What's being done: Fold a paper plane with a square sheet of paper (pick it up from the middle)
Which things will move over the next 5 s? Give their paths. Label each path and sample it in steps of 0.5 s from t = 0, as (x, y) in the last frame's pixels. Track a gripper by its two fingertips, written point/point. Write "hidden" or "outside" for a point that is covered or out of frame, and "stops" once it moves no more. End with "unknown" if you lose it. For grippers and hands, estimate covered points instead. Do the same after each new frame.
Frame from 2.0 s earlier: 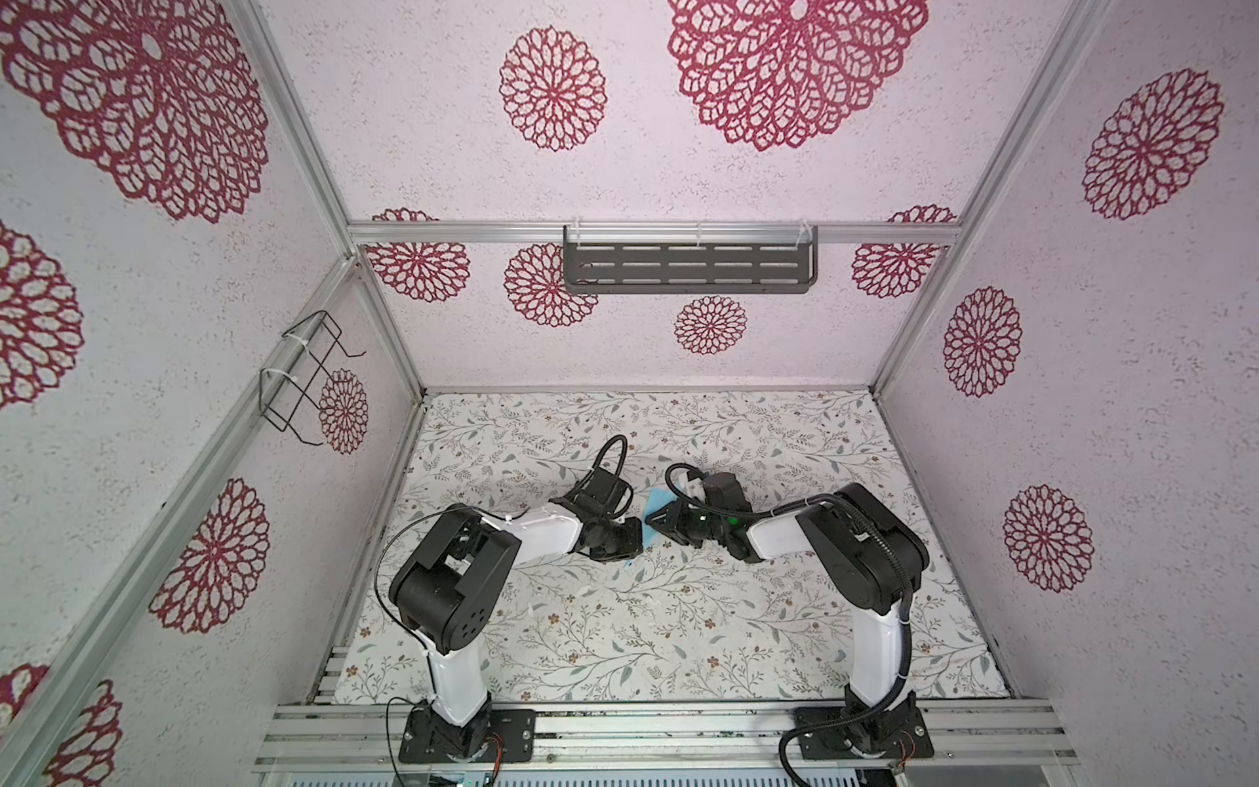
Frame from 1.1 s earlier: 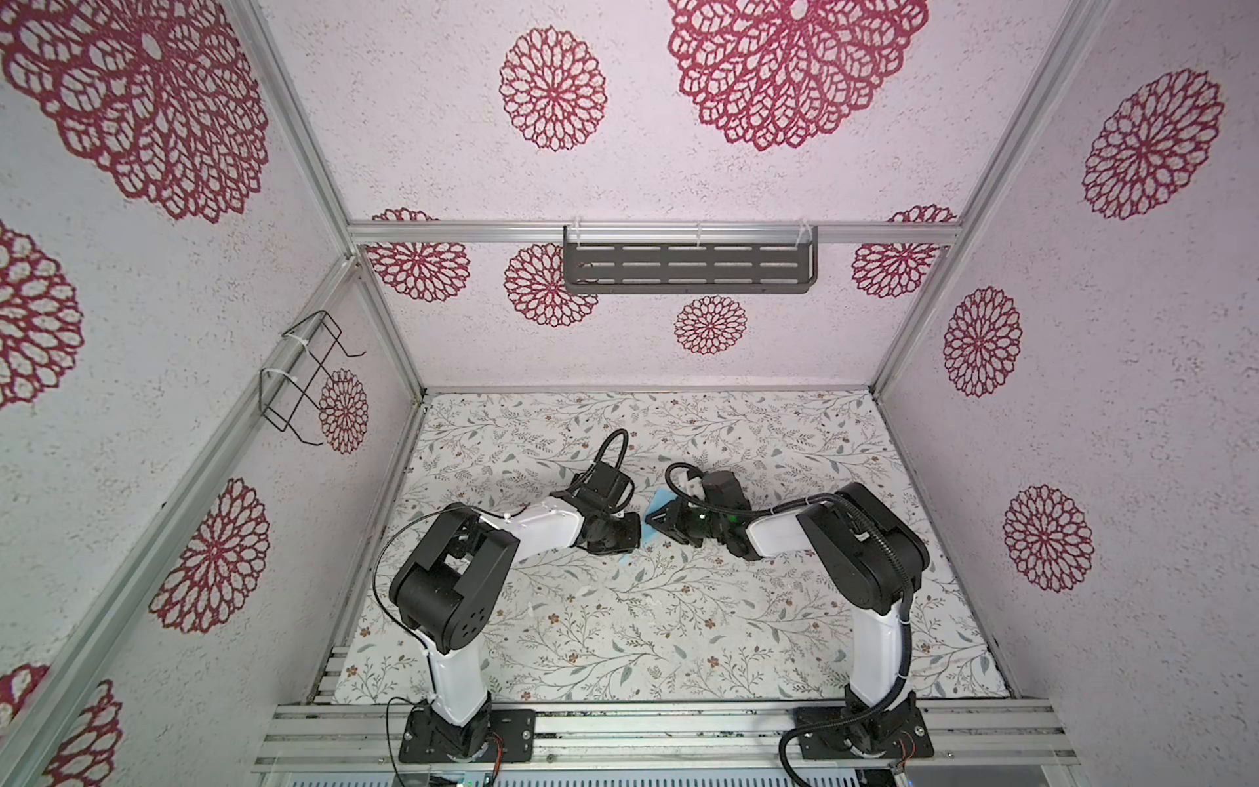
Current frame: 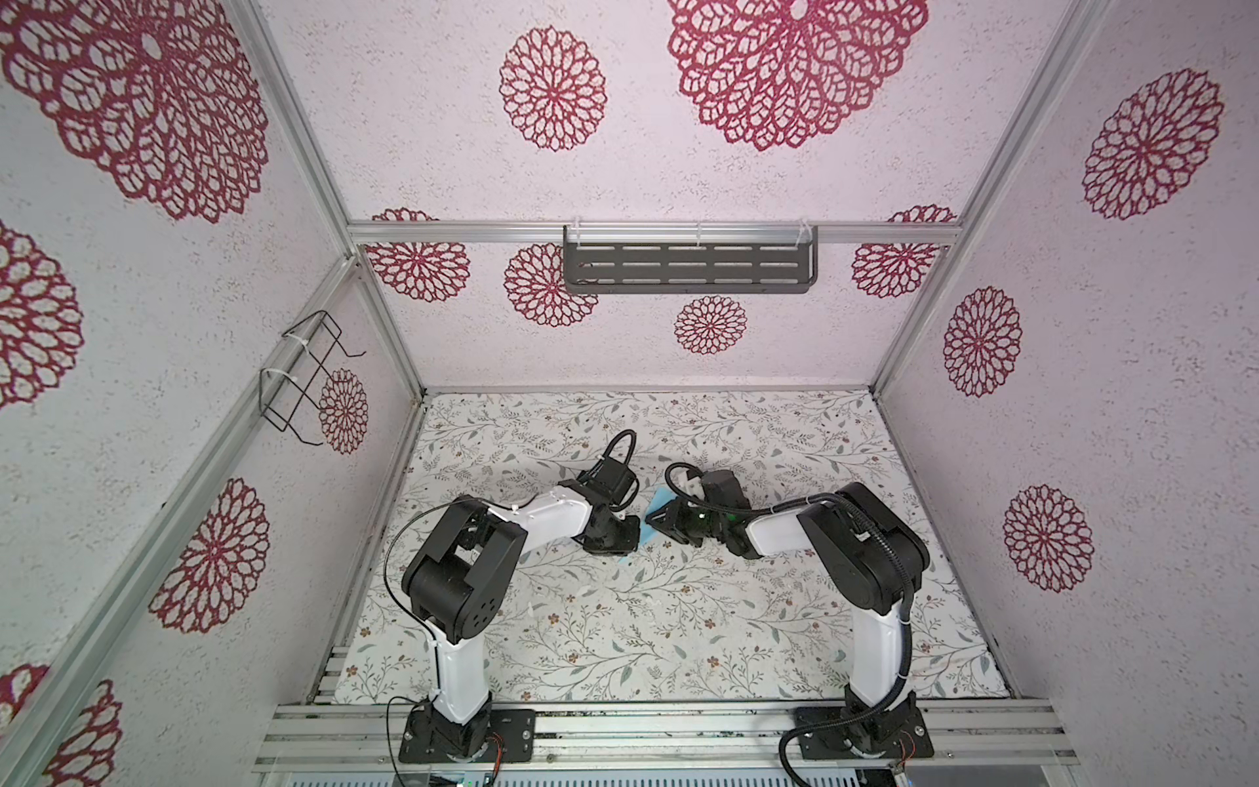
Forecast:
robot's right gripper: (648, 520)/(654, 524) (648, 520)/(654, 524) (649, 520)/(655, 525) (649, 521)/(655, 526) (649, 521)/(655, 526) (650, 520)/(655, 524) (653, 523)/(657, 526) (648, 529)/(650, 530) (693, 513)/(695, 514) (668, 505)/(670, 506) (663, 519)/(665, 520)

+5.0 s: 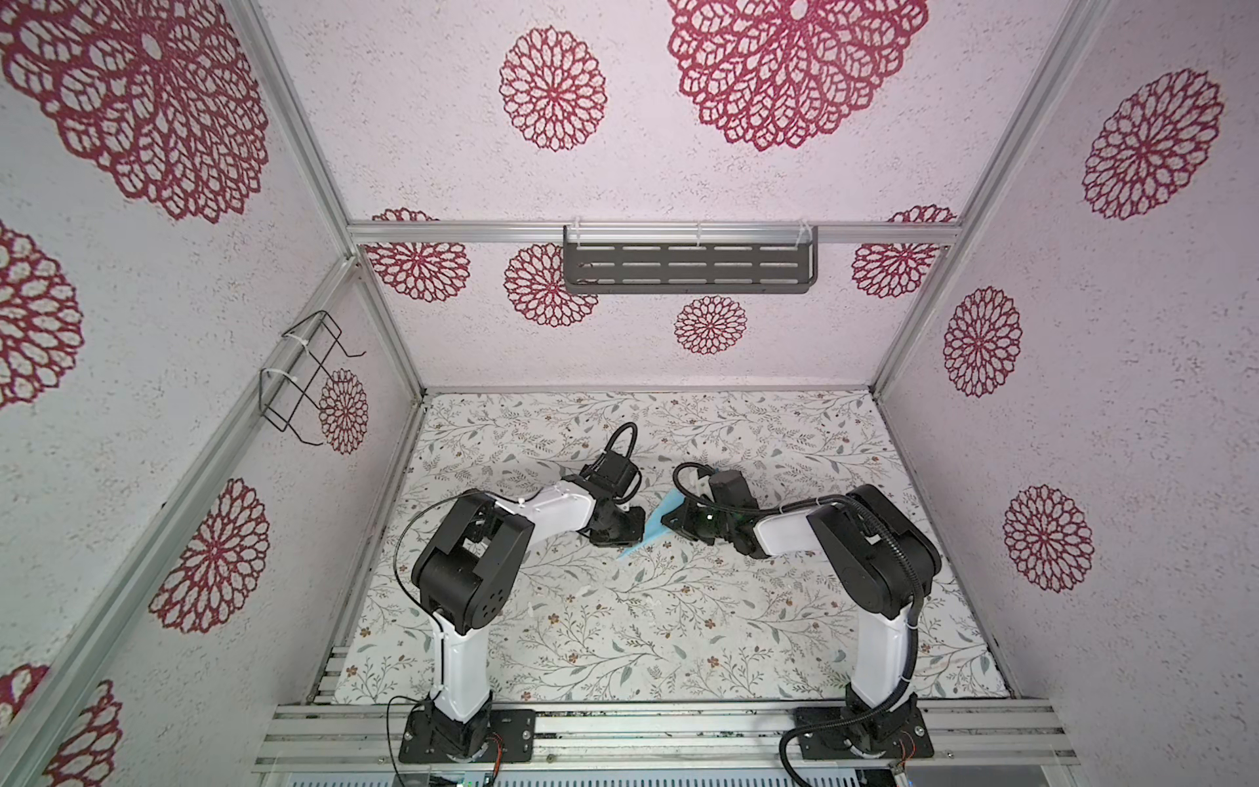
light blue folded paper: (665, 517) (667, 515) (669, 515) (672, 528) (673, 535) (674, 535) (678, 535) (676, 532) (660, 516) (644, 501) (627, 489)
robot's left gripper: (635, 541)/(636, 541) (635, 541)/(636, 541) (636, 540)/(637, 540) (633, 505)/(656, 503) (578, 500)/(615, 495) (624, 521)/(652, 528) (654, 521)/(674, 535) (663, 530)/(675, 540) (664, 542)/(668, 545) (645, 510)/(646, 510) (619, 495)/(622, 495)
robot's right gripper: (663, 519)/(665, 520) (695, 509)/(696, 510) (728, 507)/(730, 509) (718, 499)/(735, 504) (691, 512)/(717, 523) (694, 528)/(712, 542) (706, 536)/(723, 550) (712, 537)/(728, 551) (712, 535)/(728, 550) (718, 526)/(736, 540) (719, 520)/(740, 533)

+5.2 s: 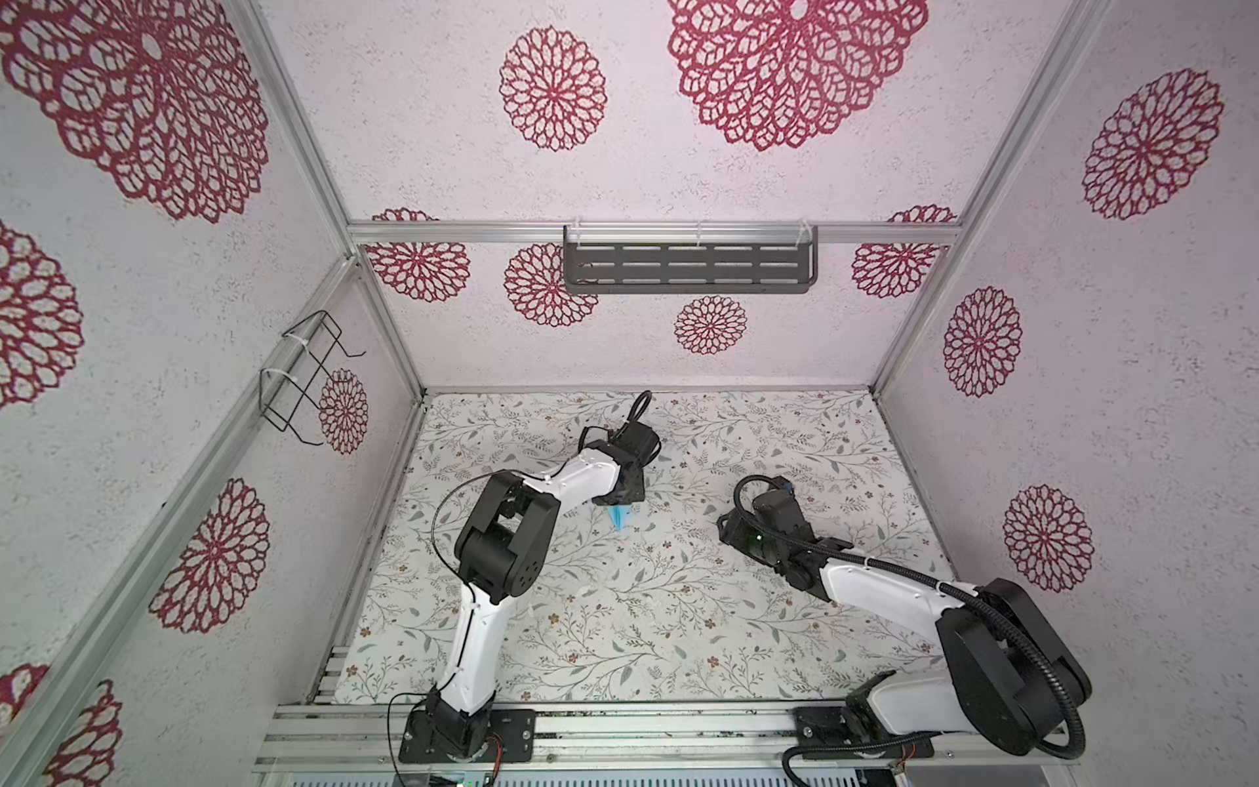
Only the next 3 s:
robot's left gripper: (615, 494)/(620, 493) (615, 492)/(621, 491) (608, 461)/(627, 459) (455, 477)/(507, 456) (397, 525)/(445, 499) (424, 501)/(472, 486) (435, 488)/(482, 476)
robot's right gripper: (719, 521)/(740, 533) (719, 521)/(740, 533) (755, 474)/(786, 488) (823, 471)/(875, 488) (834, 515)/(885, 531) (812, 501)/(861, 508) (809, 498)/(858, 504)

